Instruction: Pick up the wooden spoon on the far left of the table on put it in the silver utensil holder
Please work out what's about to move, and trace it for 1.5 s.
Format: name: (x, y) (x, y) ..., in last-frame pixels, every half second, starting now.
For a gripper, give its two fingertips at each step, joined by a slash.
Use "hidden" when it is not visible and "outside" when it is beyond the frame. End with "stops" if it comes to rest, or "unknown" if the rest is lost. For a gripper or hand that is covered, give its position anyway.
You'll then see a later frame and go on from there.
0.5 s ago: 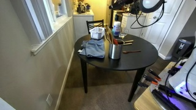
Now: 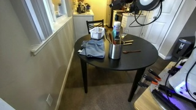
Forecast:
gripper: (115, 5)/(110, 6) (117, 9)/(111, 10) (115, 20)/(109, 20) (114, 19)/(108, 19)

